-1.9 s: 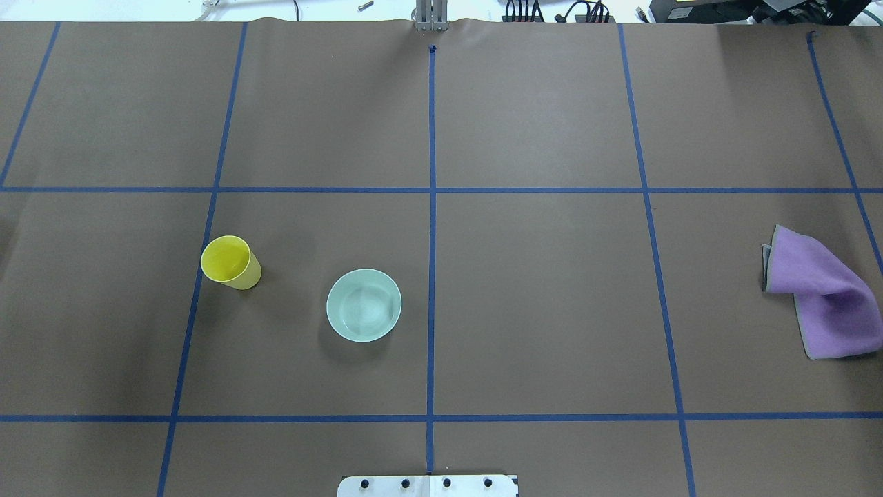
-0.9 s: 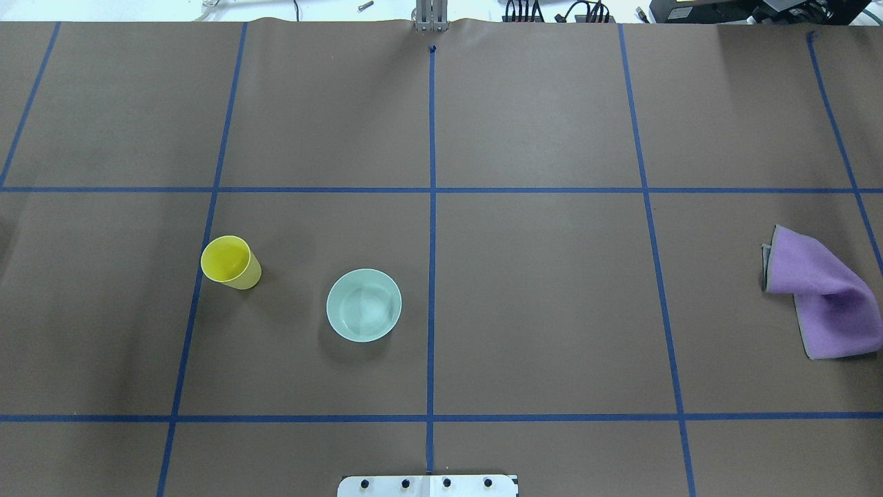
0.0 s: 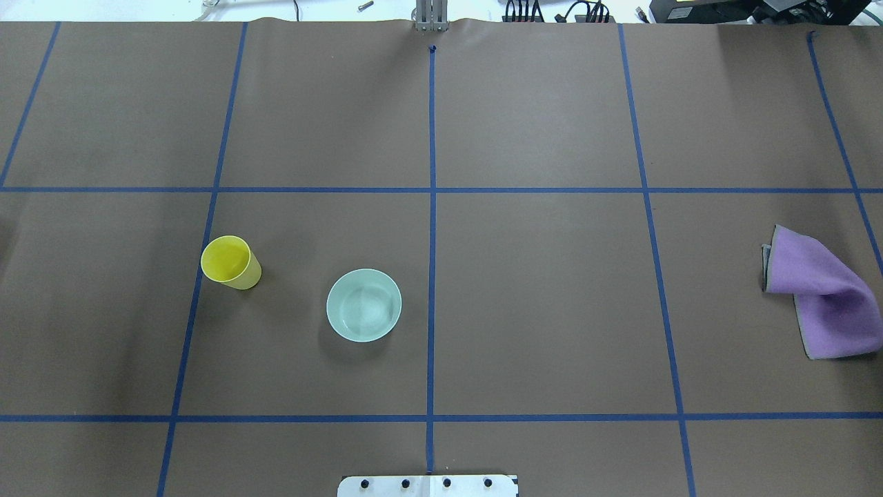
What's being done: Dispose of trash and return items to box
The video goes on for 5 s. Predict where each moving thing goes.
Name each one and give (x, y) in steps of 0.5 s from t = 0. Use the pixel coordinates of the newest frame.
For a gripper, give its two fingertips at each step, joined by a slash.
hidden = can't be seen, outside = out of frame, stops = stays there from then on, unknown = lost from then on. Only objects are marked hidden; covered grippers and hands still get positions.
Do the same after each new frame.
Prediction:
yellow cup: (230, 262) (230, 262) (230, 262) (230, 262) (230, 262) (230, 262) (230, 262) (242, 258) (235, 240) (199, 204) (163, 168)
robot's left gripper: outside outside outside (2, 160)/(60, 148) (106, 209)/(158, 194) (155, 251)/(206, 236) (180, 275)/(229, 263) (209, 274)/(228, 268) (238, 261)/(239, 260) (229, 242)/(230, 242) (159, 186)/(161, 185)
robot's right gripper: outside outside outside outside outside outside outside outside outside outside (838, 255)/(881, 242)

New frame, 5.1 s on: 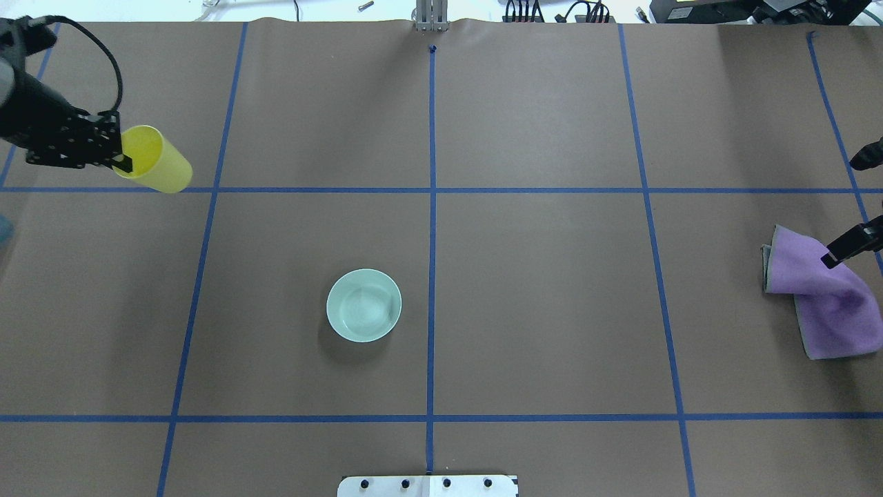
purple cloth: (825, 294) (825, 294) (825, 294) (824, 292) (840, 271) (870, 225) (880, 185) hidden hidden hidden hidden
robot's left gripper: (127, 168)/(128, 168) outside outside outside outside outside outside outside outside outside outside
robot's right gripper: (828, 266)/(870, 250) (829, 293)/(870, 274) (845, 308)/(879, 293) (854, 303)/(856, 302) (875, 270)/(877, 270) outside outside outside outside outside outside

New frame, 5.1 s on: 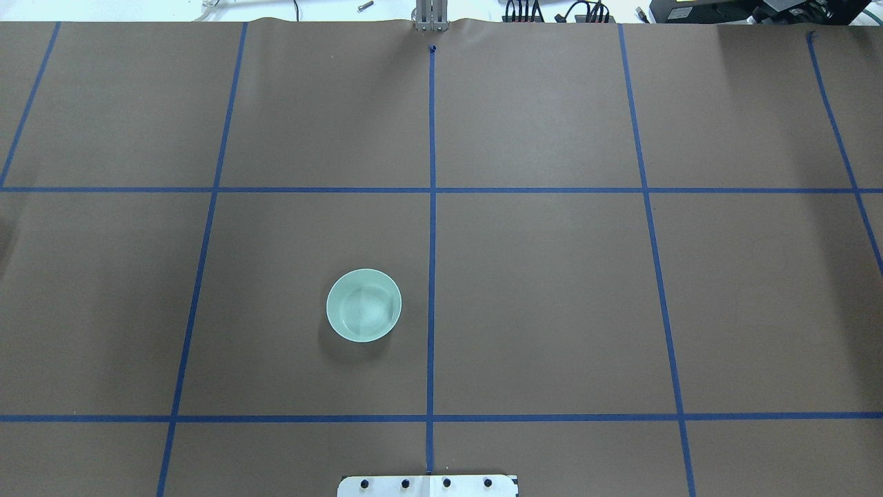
pale green bowl: (364, 305) (364, 305) (364, 305) (364, 305) (364, 305) (364, 305) (364, 305) (368, 306) (377, 301) (350, 242) (243, 163)
robot's left gripper: outside outside outside (107, 122)/(168, 98) (229, 225)/(287, 205) (281, 284)/(333, 268) (299, 323)/(351, 309) (324, 334)/(354, 324) (351, 325)/(353, 324) (319, 263)/(321, 262) (216, 180)/(218, 179)

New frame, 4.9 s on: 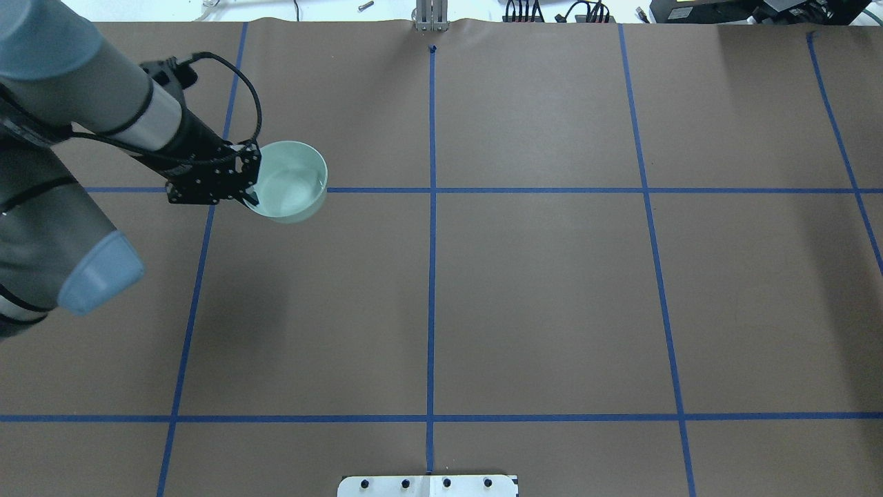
pale green bowl: (286, 181) (126, 113) hidden hidden hidden hidden hidden hidden hidden hidden hidden
robot's left gripper: (251, 202)/(253, 201) (90, 127)/(92, 127) outside outside outside outside outside outside outside outside outside

